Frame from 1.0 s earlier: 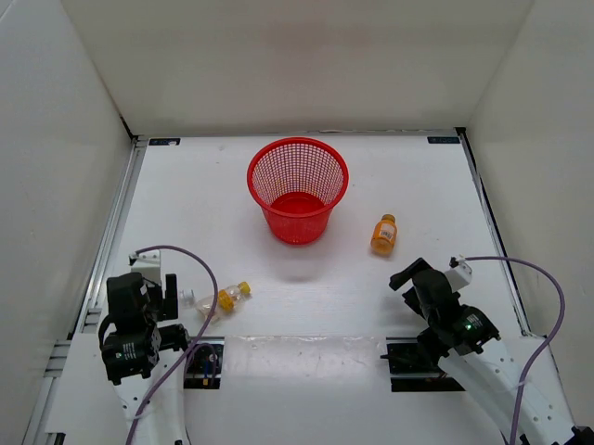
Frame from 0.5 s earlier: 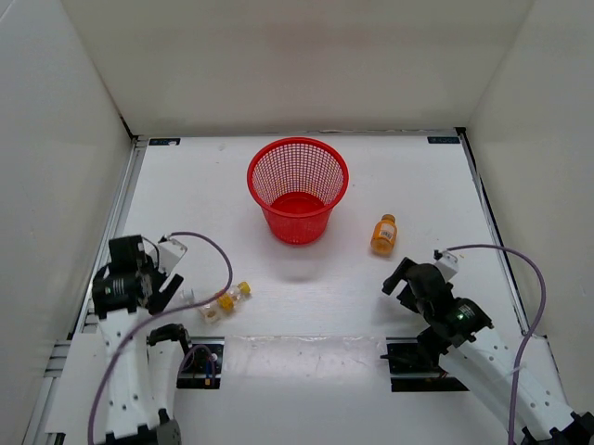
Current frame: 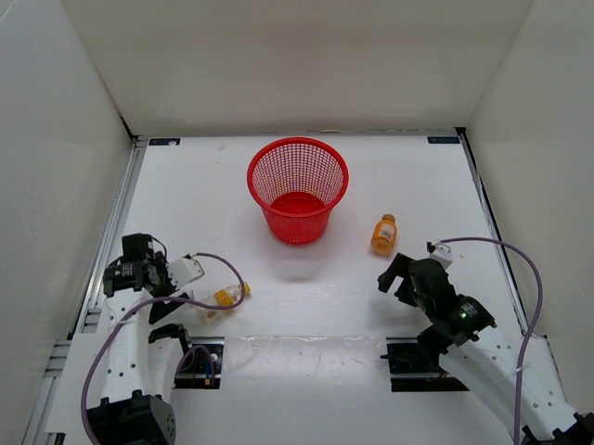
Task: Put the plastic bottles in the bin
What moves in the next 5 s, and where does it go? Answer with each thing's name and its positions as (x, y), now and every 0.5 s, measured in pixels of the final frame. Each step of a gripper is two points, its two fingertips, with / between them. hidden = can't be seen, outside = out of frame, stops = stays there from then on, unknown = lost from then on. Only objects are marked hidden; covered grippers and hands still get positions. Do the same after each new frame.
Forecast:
clear bottle with white and blue cap: (169, 299) (169, 299) (148, 248) (141, 188) (258, 156) (302, 161) (305, 181) (307, 197) stops
orange bottle: (384, 235) (384, 235) (384, 235) (384, 235) (384, 235) (382, 231) (378, 224) (375, 218) (375, 219) (379, 212) (382, 168)
robot's left gripper: (140, 284)/(157, 312) (147, 290)/(159, 318) (149, 286)/(158, 302) (132, 140)/(154, 153) (271, 116)/(283, 130) (295, 158)/(310, 176) (281, 147)/(300, 169) (248, 140)/(272, 166) (238, 146)/(263, 170) (219, 151)/(244, 177) (219, 232)/(230, 265)
robot's right gripper: (380, 278)/(409, 289) (377, 274)/(407, 284) (377, 268)/(407, 279) (379, 255)/(410, 267) (397, 232)/(426, 250) (387, 233)/(415, 247) (376, 210)/(402, 227) (369, 190)/(399, 189) (360, 224)/(384, 213) (364, 220)/(383, 215) (369, 134)/(393, 135)

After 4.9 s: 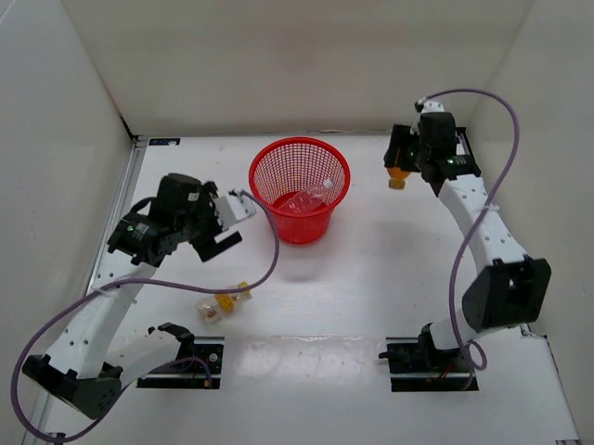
orange bottle: (399, 168) (314, 167) (312, 205) (311, 211) (311, 211) stops
clear bottle with yellow cap and label: (223, 301) (223, 301) (223, 301) (223, 301) (231, 285) hidden hidden hidden (282, 198) stops
robot's left gripper: (209, 211)/(224, 243) (239, 268)/(245, 298) (240, 278)/(247, 305) (230, 286)/(237, 311) (239, 277)/(244, 296) (264, 194)/(268, 223) (294, 155)/(307, 176) (284, 145)/(307, 171) (133, 184)/(170, 196) (122, 288)/(156, 289) (120, 295)/(155, 292)
robot's right gripper: (385, 157)/(407, 160) (296, 158)/(316, 156) (285, 174)/(310, 168) (291, 161)/(318, 154) (296, 155)/(325, 148) (340, 146)/(371, 148) (357, 162)/(389, 167) (371, 169)/(404, 175) (374, 177)/(407, 187) (379, 210)/(411, 222) (387, 224)/(418, 238)

